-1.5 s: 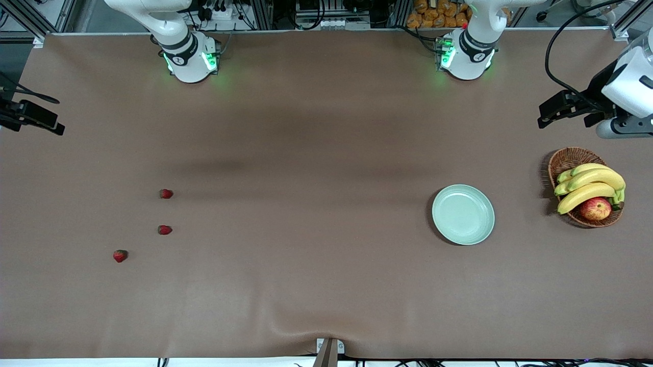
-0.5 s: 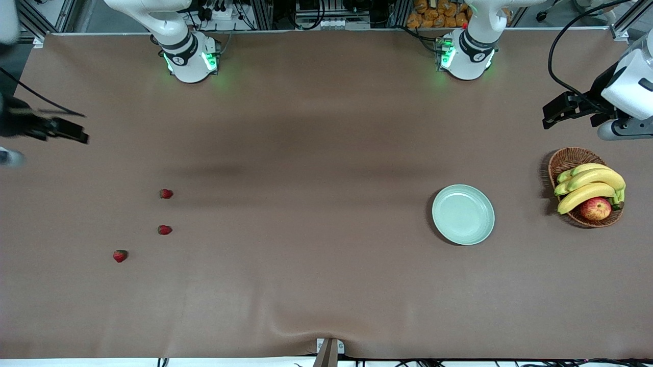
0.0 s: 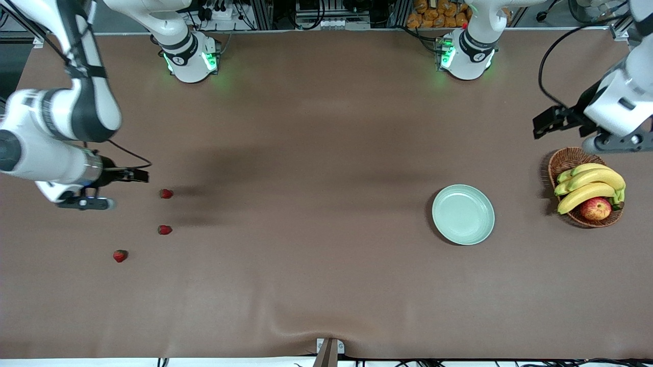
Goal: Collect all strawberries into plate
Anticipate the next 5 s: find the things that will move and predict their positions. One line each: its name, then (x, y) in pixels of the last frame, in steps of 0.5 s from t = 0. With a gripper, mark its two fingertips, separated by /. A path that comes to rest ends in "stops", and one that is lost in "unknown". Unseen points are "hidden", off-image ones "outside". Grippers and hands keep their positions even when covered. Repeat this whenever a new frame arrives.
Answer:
red strawberry: (166, 194) hidden hidden hidden hidden hidden (197, 203) hidden hidden hidden hidden
robot's left gripper: (532, 139)/(572, 137) (505, 171)/(539, 169) (486, 190)/(516, 189) (471, 204)/(498, 203) (477, 205)/(504, 203) (470, 205)/(496, 203) (430, 202)/(454, 197) (402, 202)/(424, 194) (399, 204)/(421, 196) (394, 204)/(414, 194) (392, 207)/(413, 196)
robot's right gripper: (114, 176)/(145, 178) (139, 184)/(166, 185) (148, 190)/(174, 191) (149, 191)/(175, 192) (159, 191)/(172, 191) (159, 194)/(168, 193) (194, 205)/(205, 202) (251, 209)/(260, 203) (297, 214)/(306, 207) (330, 202)/(337, 195) (332, 205)/(344, 190)

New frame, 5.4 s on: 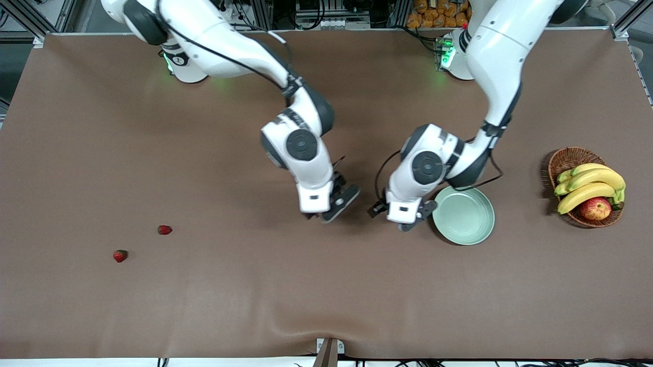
robot's left gripper: (372, 212)/(390, 198) (342, 206)/(356, 194) (333, 202)/(347, 190) (334, 202)/(345, 192) (334, 202)/(342, 196) (334, 204)/(341, 198) (362, 213)/(369, 206) (418, 213)/(426, 207) (453, 213)/(462, 208) (453, 218)/(477, 205) (452, 221)/(476, 208)
robot's right gripper: (315, 214)/(335, 194) (224, 260)/(252, 244) (155, 268)/(179, 247) (146, 259)/(163, 234) (148, 253)/(162, 229) (150, 247)/(162, 222) (155, 244)/(166, 218) (158, 242)/(169, 217) (158, 241)/(168, 216) (158, 238)/(165, 222) (159, 240)/(163, 231)

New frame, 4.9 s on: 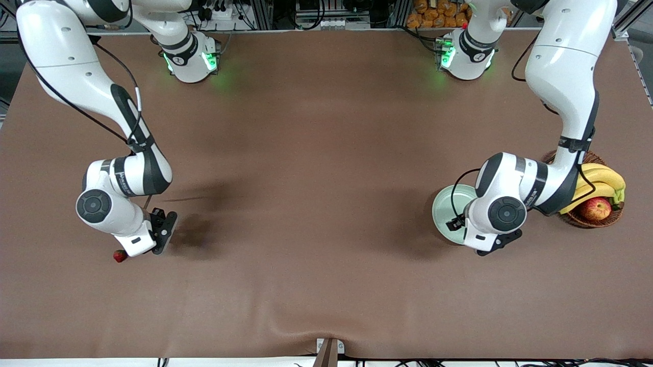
red strawberry: hidden (212, 246) (287, 224) (321, 214) hidden hidden hidden (344, 214) hidden hidden hidden
robot's left gripper: (451, 221)/(475, 207) (454, 222)/(479, 208) (452, 217)/(479, 203) (450, 215)/(476, 201) (427, 209)/(453, 195) (403, 209)/(426, 193) (378, 216)/(396, 196) (346, 226)/(357, 203) (339, 225)/(349, 202) (337, 219)/(344, 205) (348, 225)/(353, 217)
robot's right gripper: (158, 238)/(162, 230) (208, 247)/(211, 238) (282, 230)/(285, 221) (319, 216)/(323, 208) (335, 213)/(340, 206) (335, 219)/(344, 210) (317, 223)/(338, 205) (223, 257)/(253, 245) (141, 267)/(173, 264) (93, 255)/(123, 258) (102, 251)/(128, 255)

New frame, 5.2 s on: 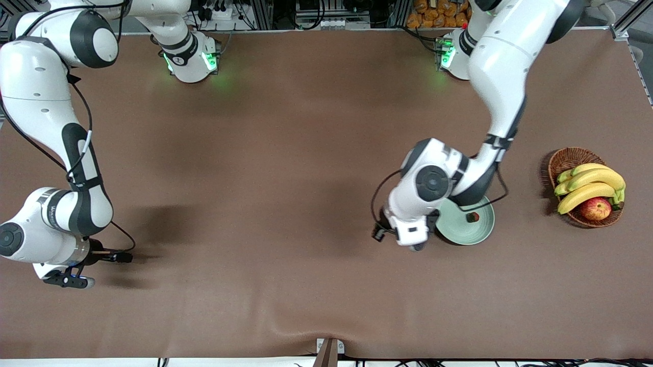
red strawberry: hidden hidden hidden (171, 266) hidden hidden hidden hidden (339, 216) hidden hidden
robot's left gripper: (372, 230)/(377, 222) (431, 225)/(437, 218) (445, 217)/(454, 208) (438, 224)/(457, 204) (405, 218)/(424, 197) (396, 220)/(414, 199) (395, 221)/(413, 200) (383, 221)/(398, 200) (346, 225)/(358, 202) (331, 226)/(342, 206) (333, 221)/(338, 213)
robot's right gripper: (101, 253)/(127, 257) (107, 254)/(128, 256) (115, 256)/(124, 256) (160, 265)/(169, 262) (247, 251)/(254, 245) (323, 228)/(328, 220) (333, 220)/(338, 212) (325, 231)/(337, 210) (264, 247)/(285, 222) (134, 234)/(170, 213) (30, 190)/(75, 178)

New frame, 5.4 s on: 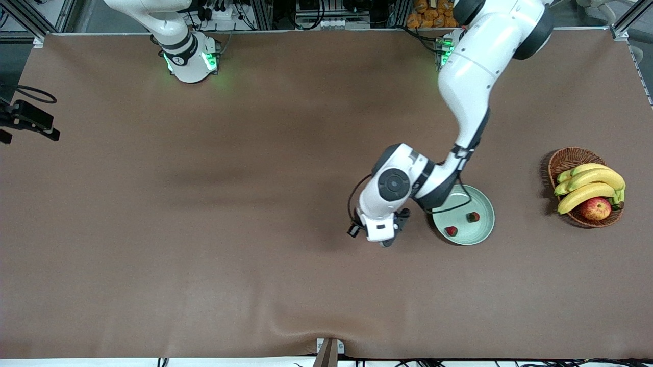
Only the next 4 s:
robot's left gripper: (352, 227)/(358, 220) (401, 217)/(409, 210) (455, 210)/(464, 205) (456, 208)/(472, 202) (466, 209)/(496, 196) (497, 198)/(531, 185) (506, 187)/(542, 174) (530, 157)/(570, 150) (535, 134)/(574, 130)
robot's right gripper: (15, 140)/(59, 137) (30, 125)/(70, 130) (24, 122)/(64, 127) (27, 124)/(69, 128) (19, 124)/(62, 130) stops

